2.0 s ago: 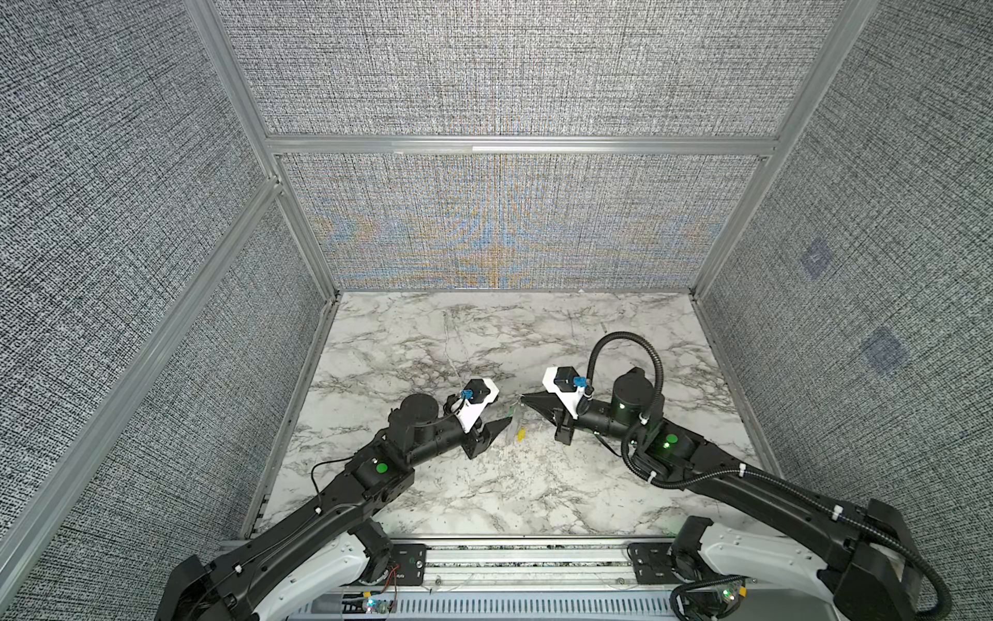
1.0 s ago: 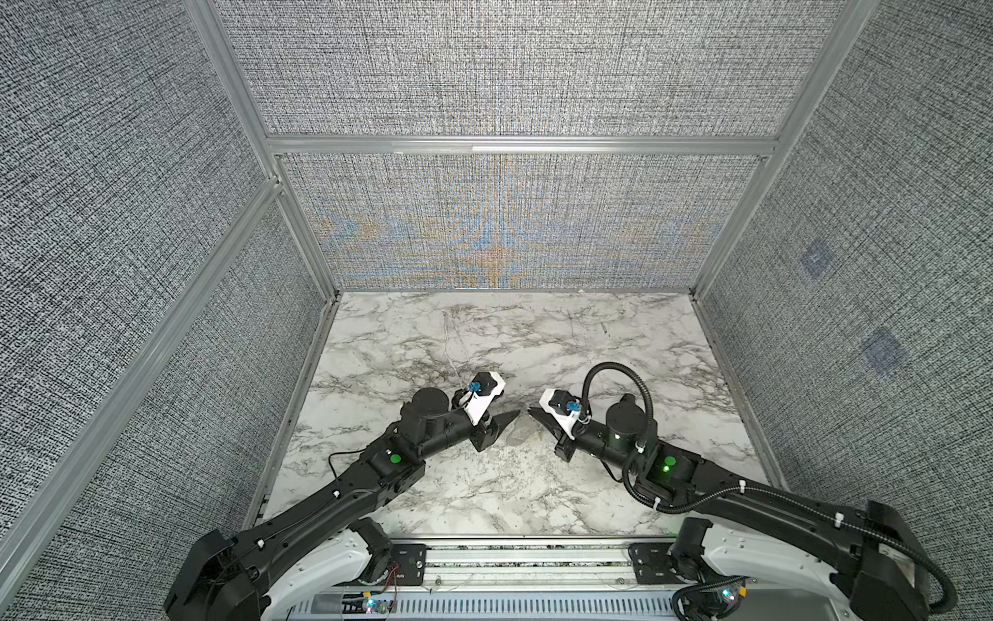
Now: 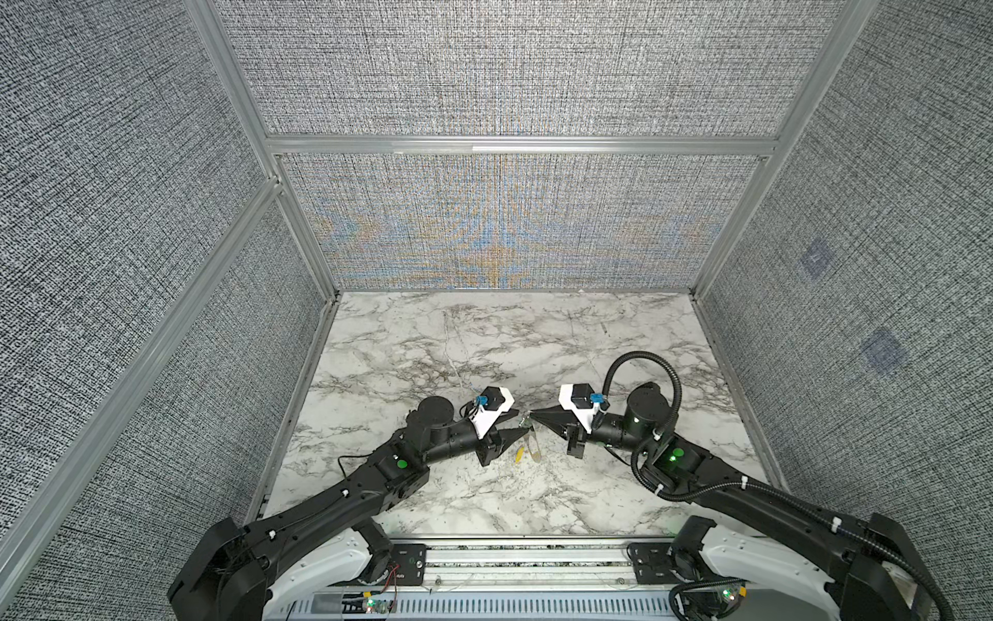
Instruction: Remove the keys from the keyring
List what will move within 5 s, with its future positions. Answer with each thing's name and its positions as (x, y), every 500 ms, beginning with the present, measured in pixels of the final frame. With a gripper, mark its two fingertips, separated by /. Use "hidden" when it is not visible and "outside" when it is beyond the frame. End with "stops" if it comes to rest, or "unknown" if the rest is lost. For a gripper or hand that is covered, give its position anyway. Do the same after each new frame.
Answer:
flat metal keyring plate: (532, 436) (529, 431) (528, 427) (530, 430) (532, 434) (531, 433) (529, 431) (526, 423) (526, 412) (528, 406) (527, 404)
key with yellow tag: (518, 453) (528, 447) (530, 444) (532, 452) (533, 459) (533, 456) (531, 450) (524, 440) (512, 429) (508, 428) (520, 433)
left gripper: (531, 428)/(520, 411) (529, 421)/(523, 413) (527, 419)/(522, 414) (525, 418)/(521, 413) (523, 416)/(520, 412) (524, 415)/(521, 410) (524, 413)/(523, 409) (525, 405)/(524, 400) (524, 393)/(522, 389) (527, 381)/(524, 378) (531, 380)/(528, 376)
right gripper: (529, 416)/(531, 411) (529, 415)/(531, 411) (531, 415)/(533, 412) (531, 418)/(534, 415) (532, 420)/(535, 417) (532, 421)/(535, 417) (531, 421)/(534, 416) (530, 415)/(533, 409) (537, 411)/(543, 399) (539, 410)/(549, 392) (528, 400)/(539, 386)

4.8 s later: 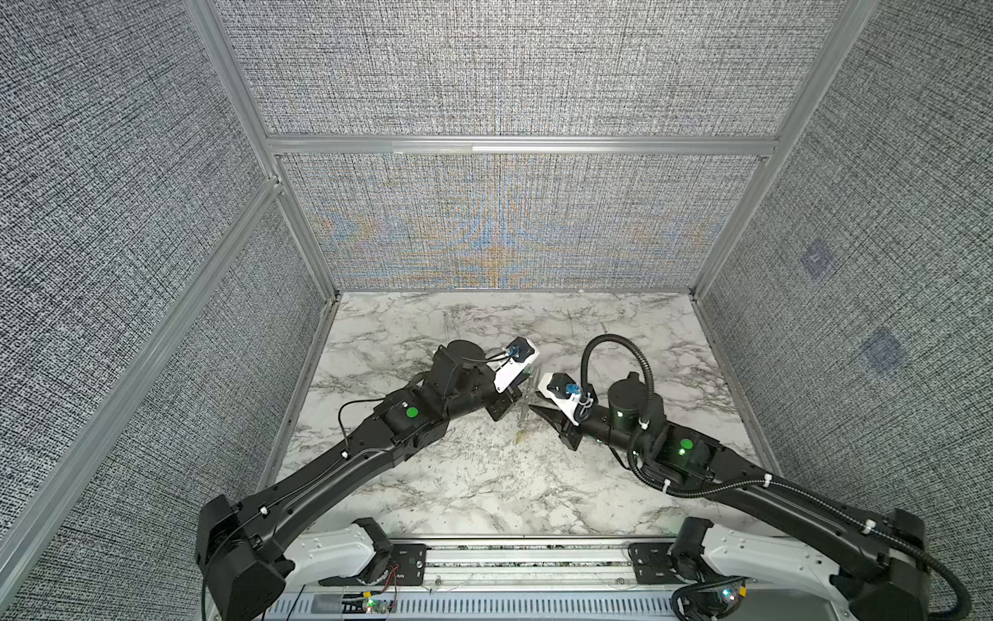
right gripper: (527, 405)/(540, 390) (529, 393)/(538, 380) (532, 389)/(538, 380) (534, 387)/(538, 379) (534, 387)/(538, 380) (535, 386)/(539, 380) (537, 387)/(542, 382) (539, 392)/(543, 387) (540, 396)/(543, 392) (538, 392)/(545, 385) (536, 389)/(545, 381)

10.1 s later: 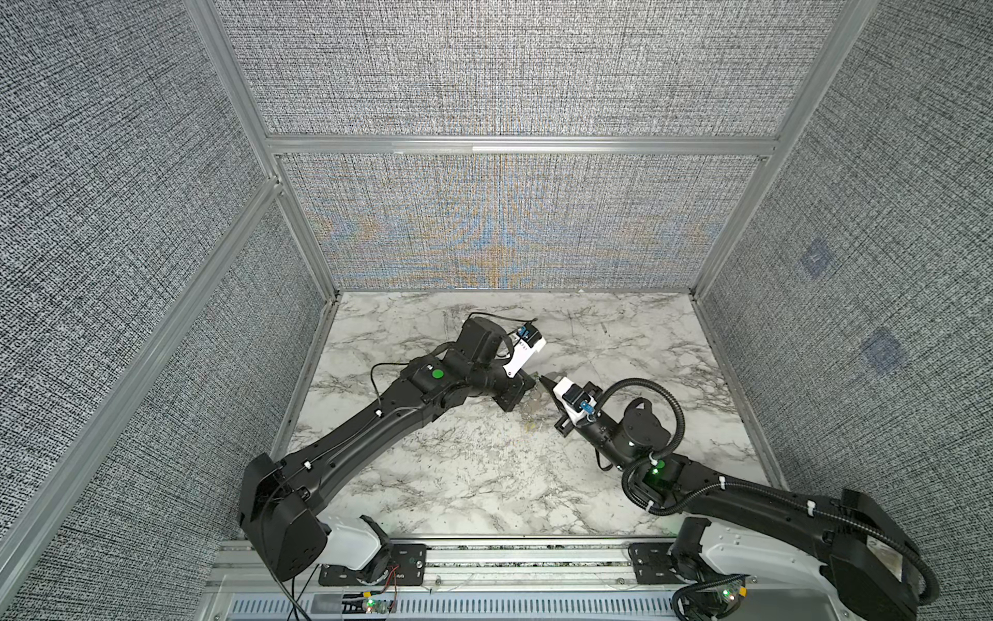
key with yellow tag: (518, 432) (519, 432) (520, 437) (512, 433) (530, 452) (526, 445) (523, 441) (520, 441) (521, 446) stops
left gripper: (535, 382)/(531, 376) (532, 381)/(527, 375) (529, 380)/(524, 374) (527, 379)/(522, 375) (531, 382)/(526, 377) (532, 384)/(527, 378) (533, 385)/(528, 378) (534, 384)/(528, 377) (530, 382)/(525, 375) (521, 385)/(517, 380) (507, 402)/(503, 397)

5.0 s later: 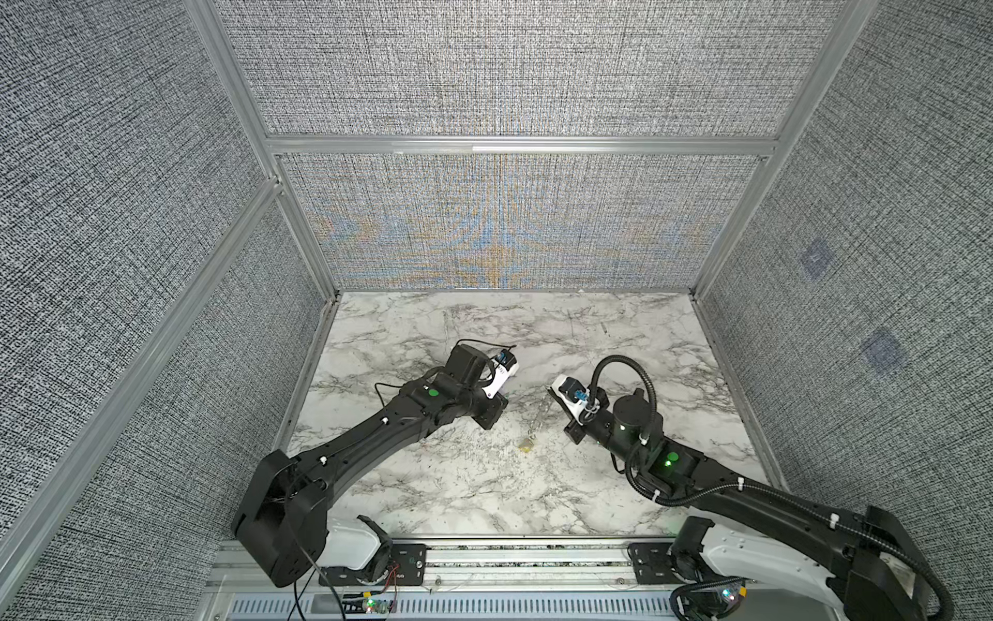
flat metal keyring plate: (541, 415) (554, 421) (548, 413) (535, 404) (522, 397) (517, 391) (520, 390) (520, 390) (520, 390) (520, 394) (521, 399)
key with yellow tag: (526, 447) (537, 442) (537, 441) (534, 437) (531, 432) (529, 427) (529, 427) hidden hidden hidden (532, 436)
left gripper: (507, 402)/(503, 397) (486, 413)/(481, 408) (475, 411)/(470, 408) (471, 408)/(466, 403) (470, 404)/(465, 399) (473, 400)/(466, 393) (479, 398)/(469, 392) (480, 401)/(469, 395) stops
right gripper: (548, 391)/(552, 387) (560, 401)/(565, 396) (546, 394)/(551, 390) (524, 381)/(529, 376) (505, 371)/(511, 367) (496, 363)/(506, 356) (518, 395)/(527, 387) (525, 419)/(532, 412) (524, 422)/(530, 415) (530, 427)/(536, 421) (535, 433)/(542, 427)

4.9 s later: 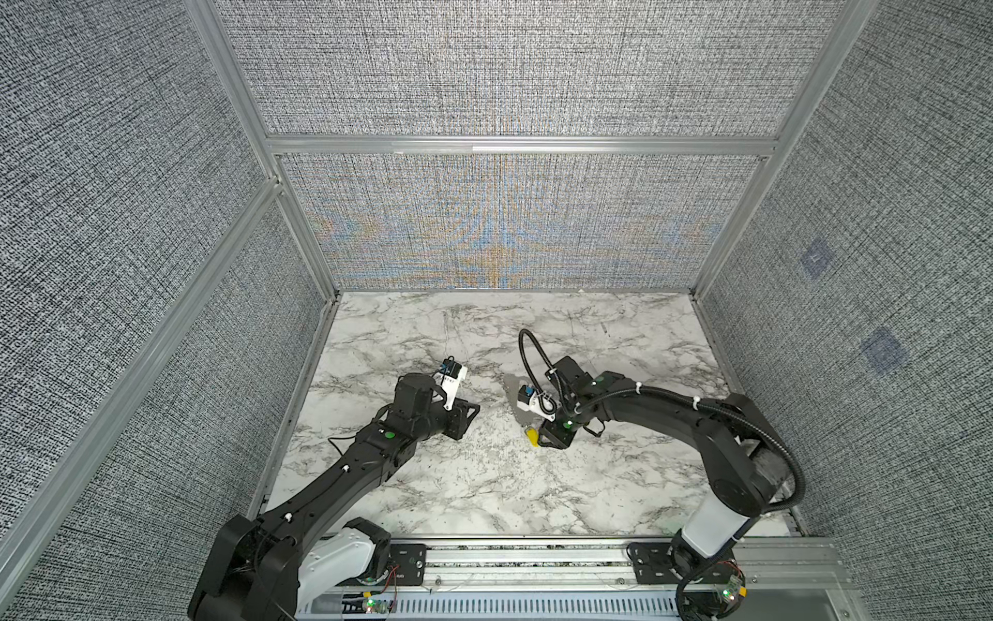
flat metal keyring plate: (521, 399) (521, 399) (521, 399) (521, 399) (521, 399) (521, 401) (525, 417) (528, 420) (530, 419) (530, 419) hidden
left gripper: (479, 407)/(470, 401) (487, 405)/(477, 399) (487, 404)/(478, 398) (487, 402)/(478, 397) (487, 402)/(478, 397) (488, 406)/(479, 400) (489, 408)/(479, 402) (509, 425)/(503, 418) (527, 434)/(522, 425) (539, 435)/(534, 425) (543, 435)/(538, 427)
right gripper: (537, 433)/(543, 427) (529, 432)/(535, 426) (527, 430)/(534, 424) (537, 430)/(544, 424) (533, 429)/(539, 423) (531, 430)/(537, 423) (539, 439)/(545, 433) (552, 429)/(559, 421) (569, 421)/(577, 413) (586, 418)/(595, 412) (591, 416)/(600, 410)

